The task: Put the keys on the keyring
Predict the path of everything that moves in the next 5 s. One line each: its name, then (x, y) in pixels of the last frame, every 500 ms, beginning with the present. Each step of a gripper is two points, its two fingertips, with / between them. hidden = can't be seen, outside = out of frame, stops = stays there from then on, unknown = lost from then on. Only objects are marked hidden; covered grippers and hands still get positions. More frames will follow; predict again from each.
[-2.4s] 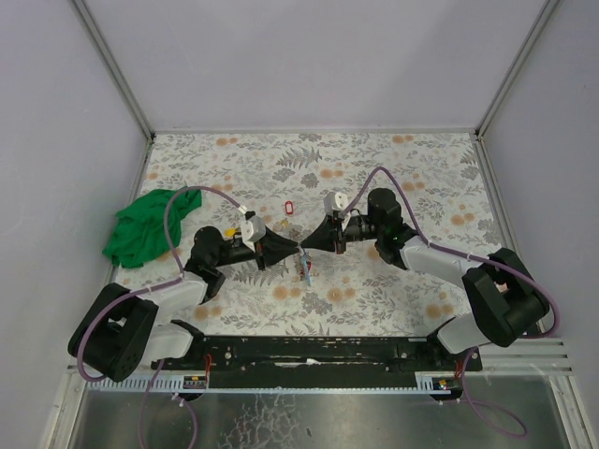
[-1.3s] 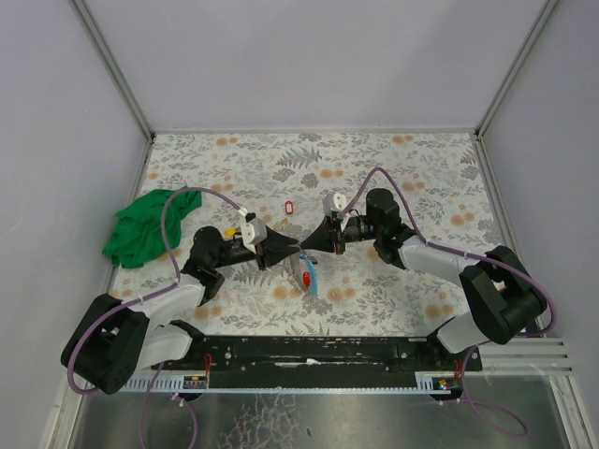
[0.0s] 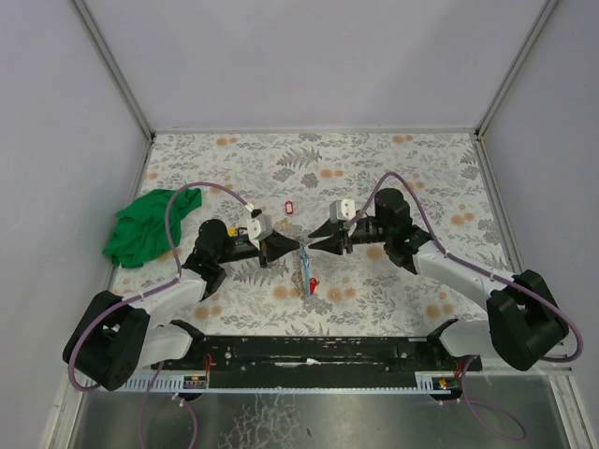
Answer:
large keyring with blue handle: (305, 270) (305, 272) (304, 271) (303, 269) (301, 262) (302, 262) (304, 260) (305, 258) (304, 256) (302, 259) (303, 262)
robot's right gripper: (309, 246)/(308, 237) (310, 249)/(310, 240) (306, 229)/(308, 222) (309, 250)/(312, 240) (306, 242)/(310, 233) (303, 240)/(307, 234) (303, 234)/(305, 230) (302, 232)/(302, 232) (305, 231)/(305, 231) (302, 237)/(302, 237) (301, 240)/(301, 240)

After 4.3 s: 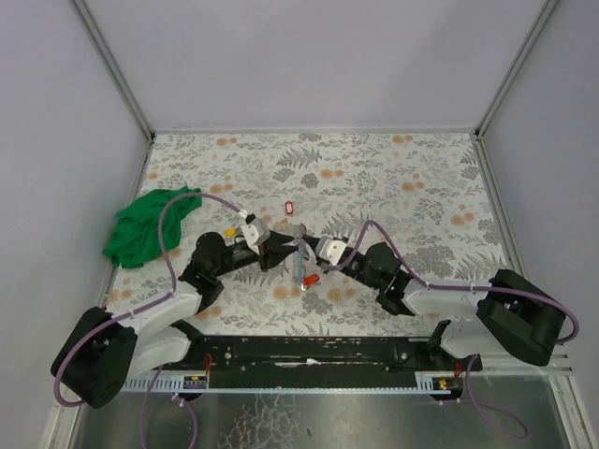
large keyring with blue handle: (301, 258) (303, 262) (303, 263) (302, 265) (301, 266) (299, 268) (300, 271) (303, 275) (306, 279) stops
key with solid red tag: (311, 280) (313, 279) (313, 279) (311, 280) (308, 282) (305, 285) (305, 287) (308, 290) (311, 292) (319, 291) (319, 292)
key with blue tag: (302, 252) (304, 253) (305, 254) (305, 253) (303, 251) (302, 249) (301, 249) (301, 249) (301, 249) (309, 266) (311, 271)
robot's left gripper: (296, 240)/(299, 246) (299, 239)/(301, 243) (302, 243)/(302, 245) (301, 248)/(301, 248) (310, 256)/(310, 256) (310, 257)/(310, 257) (310, 262)/(310, 262) stops
robot's right gripper: (303, 235)/(303, 235) (302, 239)/(302, 239) (302, 241)/(302, 241) (311, 244)/(313, 239) (315, 258)/(316, 253) (314, 258)/(315, 252) (313, 262)/(313, 256) (311, 260)/(311, 260) (313, 258)/(313, 258) (312, 241)/(312, 240) (320, 245)/(320, 239)

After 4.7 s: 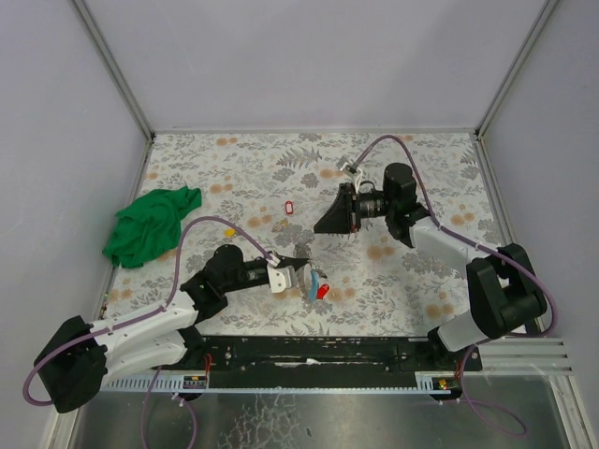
large keyring with blue handle: (309, 280) (305, 279) (302, 279) (299, 279) (299, 279) (299, 278) (303, 274) (309, 269) (312, 266) (313, 264) (311, 261)
key with solid red tag: (322, 291) (317, 293) (311, 296) (307, 297) (308, 297) (309, 297) (316, 293) (325, 287) (331, 283) (330, 281) (320, 282)
key with blue tag: (313, 274) (310, 268) (307, 262) (305, 257) stops
robot's left gripper: (311, 263)/(311, 263) (310, 263)/(310, 263) (306, 257)/(306, 257) (305, 255)/(305, 255) (305, 255)/(305, 255) (305, 255)/(305, 255) (306, 253)/(308, 256) (290, 244)/(297, 253) (301, 251)/(305, 258) (305, 246)/(306, 247) (299, 239)/(301, 241)
robot's right gripper: (314, 230)/(314, 228) (314, 256)/(314, 248) (315, 259)/(317, 252) (308, 252)/(310, 247) (304, 250)/(307, 244) (302, 249)/(304, 244) (301, 243)/(301, 243) (302, 242)/(302, 242) (302, 242)/(302, 242) (302, 239)/(302, 239) (305, 238)/(305, 238)

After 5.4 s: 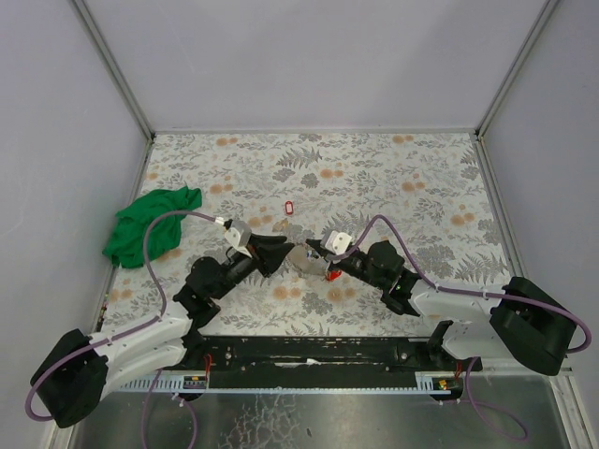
large keyring with blue handle: (308, 260) (305, 257) (305, 263) (306, 264) (308, 261) (311, 252) (318, 249) (314, 249) stops
robot's left gripper: (289, 238)/(294, 243) (294, 229)/(301, 229) (303, 246)/(308, 244) (308, 244)/(309, 244) (304, 245)/(307, 244) (296, 240)/(300, 240) (300, 247)/(305, 246) (306, 239)/(308, 236) (308, 234)/(309, 232) (308, 234)/(308, 234) (304, 230)/(304, 230)
robot's right gripper: (307, 240)/(307, 240) (307, 239)/(307, 239) (308, 239)/(308, 239) (308, 239)/(308, 239) (310, 235)/(310, 235) (316, 227)/(316, 227) (316, 227)/(316, 227) (316, 228)/(316, 228) (316, 228)/(316, 228) (315, 228)/(315, 228) (320, 237)/(324, 232)

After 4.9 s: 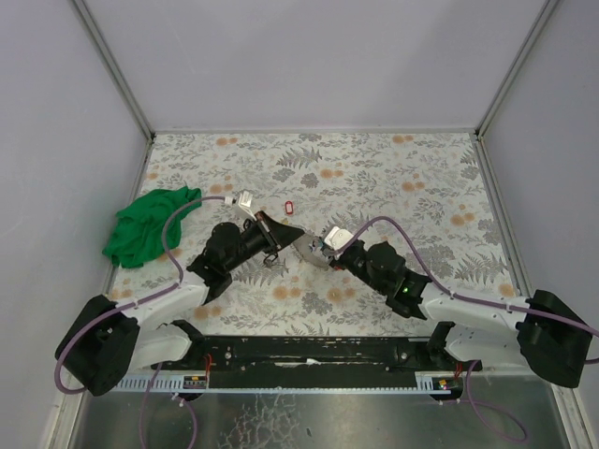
large keyring with blue handle: (313, 251) (314, 256) (314, 261) (316, 260) (318, 259) stops
key with blue tag: (323, 246) (321, 251) (318, 256) (321, 256) (324, 256) (327, 255) (328, 257) (331, 258) (331, 259) (331, 258) (326, 258)
robot's left gripper: (304, 231)/(304, 231) (305, 233)/(305, 233) (306, 240)/(306, 240) (309, 242)/(309, 242) (309, 245)/(309, 245) (306, 241)/(308, 246) (305, 240)/(308, 247) (309, 242)/(312, 250) (312, 245)/(313, 250) (313, 246)/(313, 246) (309, 246)/(309, 246)
robot's right gripper: (320, 236)/(324, 231) (315, 243)/(323, 229) (316, 239)/(318, 228) (312, 243)/(313, 236) (310, 244)/(310, 243) (314, 237)/(314, 237) (315, 239)/(315, 239) (315, 242)/(315, 242) (314, 244)/(314, 244) (312, 246)/(312, 243) (322, 244)/(323, 238)

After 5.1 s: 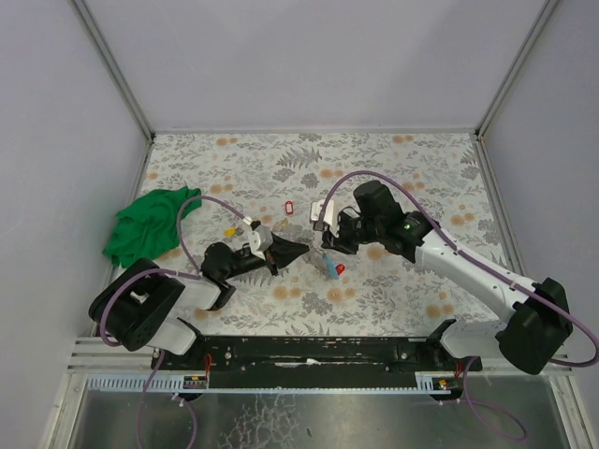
large keyring with blue handle: (322, 261) (308, 269) (310, 269) (311, 270) (310, 270) (316, 266) (323, 266) (325, 267) (327, 270) stops
key with solid red tag: (339, 269) (321, 281) (321, 282) (322, 282) (322, 282) (327, 282) (339, 282) (343, 283) (351, 286) (356, 287) (357, 287)
key with blue tag: (325, 258) (311, 250) (311, 248) (311, 249) (311, 249) (306, 248) (305, 247) hidden hidden hidden hidden
robot's right gripper: (322, 246)/(322, 240) (312, 252)/(312, 245) (317, 243)/(318, 236) (312, 246)/(312, 241) (309, 244)/(309, 244) (311, 240)/(311, 240) (310, 242)/(310, 242) (312, 245)/(312, 245) (311, 244)/(311, 240) (326, 239)/(328, 233) (318, 246)/(319, 238)

